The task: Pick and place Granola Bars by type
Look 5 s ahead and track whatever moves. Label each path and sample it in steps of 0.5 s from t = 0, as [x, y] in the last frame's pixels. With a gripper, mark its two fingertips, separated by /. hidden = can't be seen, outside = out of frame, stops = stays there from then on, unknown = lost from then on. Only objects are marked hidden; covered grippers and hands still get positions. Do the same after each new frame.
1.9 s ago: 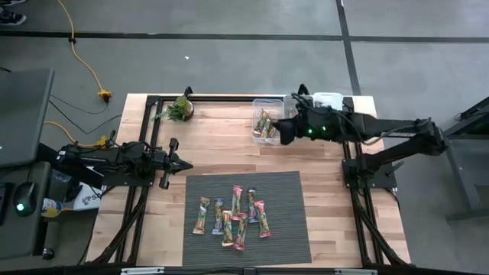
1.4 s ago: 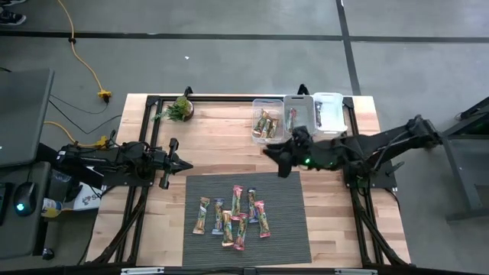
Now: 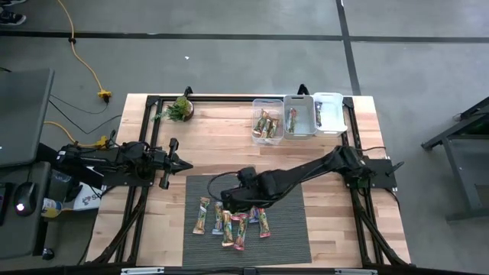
blue granola bar: [252, 205] [252, 205] [252, 205] [252, 205] [252, 205] [252, 205] [251, 205] [246, 198] [242, 177] [251, 156] [266, 139]
robot's right gripper: [238, 196]/[246, 194] [243, 199]/[251, 197] [246, 195]/[257, 192] [246, 201]/[258, 198] [248, 203]/[258, 201] [249, 203]/[255, 201] [251, 200]/[253, 200] [250, 195]/[252, 195] [242, 173]/[244, 173] [245, 159]/[247, 158] [261, 141]/[263, 140]

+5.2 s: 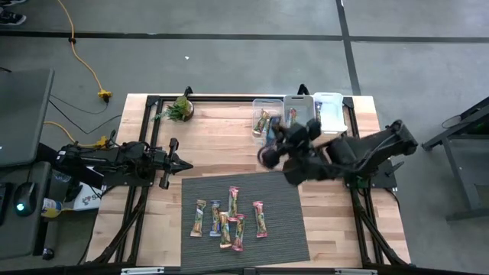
blue granola bar: [272, 132] [319, 95] hidden [327, 112] [326, 115] [327, 119] [327, 119] [327, 119] hidden hidden hidden
robot's right gripper: [273, 125]/[274, 124] [316, 93]/[318, 92] [335, 96]/[337, 95] [329, 104]/[331, 104] [327, 108]/[329, 108] [321, 117]/[323, 116] [319, 118]/[323, 117] [314, 100]/[322, 98] [273, 87]/[280, 83] [248, 111]/[253, 104] [249, 132]/[255, 126]

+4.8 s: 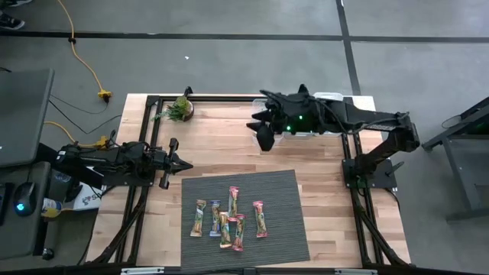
pink granola bar: [261, 219] [261, 219] [261, 219] [261, 219] [261, 219] [261, 219] [260, 219] [259, 218] [258, 217] [254, 211] hidden
robot's right gripper: [247, 124]/[252, 117] [253, 158]/[260, 154] [253, 197]/[260, 193] [251, 218]/[259, 213] [256, 218]/[265, 215] [255, 218]/[263, 214] [255, 218]/[263, 215] [255, 217]/[262, 214] [256, 215]/[259, 214] [251, 206]/[253, 205] [239, 175]/[242, 174]

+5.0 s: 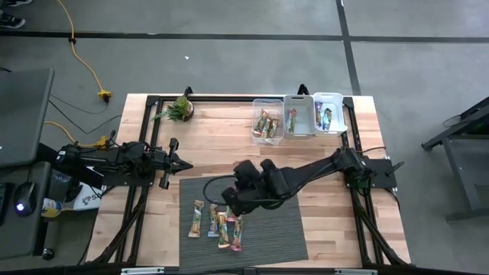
pink granola bar: hidden [241, 146] [264, 102] hidden [302, 91] [301, 113] [302, 118] stops
robot's right gripper: [239, 175]/[242, 174] [242, 144]/[244, 142] [267, 103]/[269, 101] [288, 78]/[290, 77] [301, 86]/[303, 85] [298, 111]/[300, 110] [302, 116]/[304, 116] [302, 119]/[305, 118] [301, 111]/[306, 109] [290, 101]/[295, 100] [277, 126]/[281, 124]

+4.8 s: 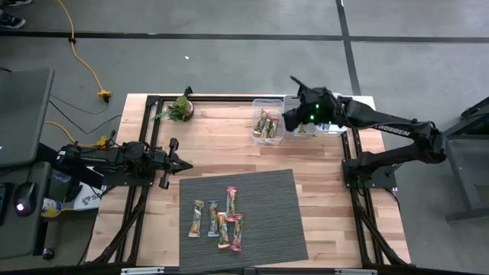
robot's right gripper: [282, 114]/[286, 113] [271, 145]/[274, 142] [259, 177]/[261, 173] [232, 220]/[234, 214] [214, 221]/[219, 217] [229, 226]/[235, 224] [233, 227]/[240, 226] [232, 236]/[238, 234] [229, 230]/[241, 228] stops

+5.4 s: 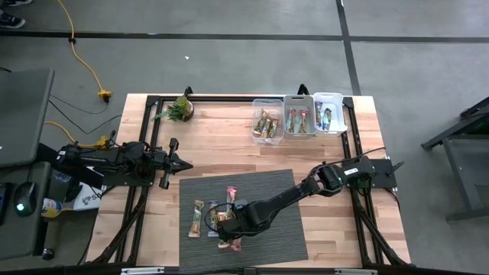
pink granola bar: [238, 232] [234, 231] [231, 231] [226, 227] [214, 212] [202, 196] [205, 166] [250, 108] [298, 81] [305, 89] [300, 111]
robot's right gripper: [235, 230]/[243, 228] [236, 230]/[241, 228] [233, 228]/[237, 227] [219, 224]/[222, 222] [200, 199]/[204, 196] [199, 189]/[202, 185] [197, 164]/[199, 160] [248, 106]/[252, 102] [295, 82]/[299, 79] [303, 82]/[307, 80] [297, 106]/[300, 105]

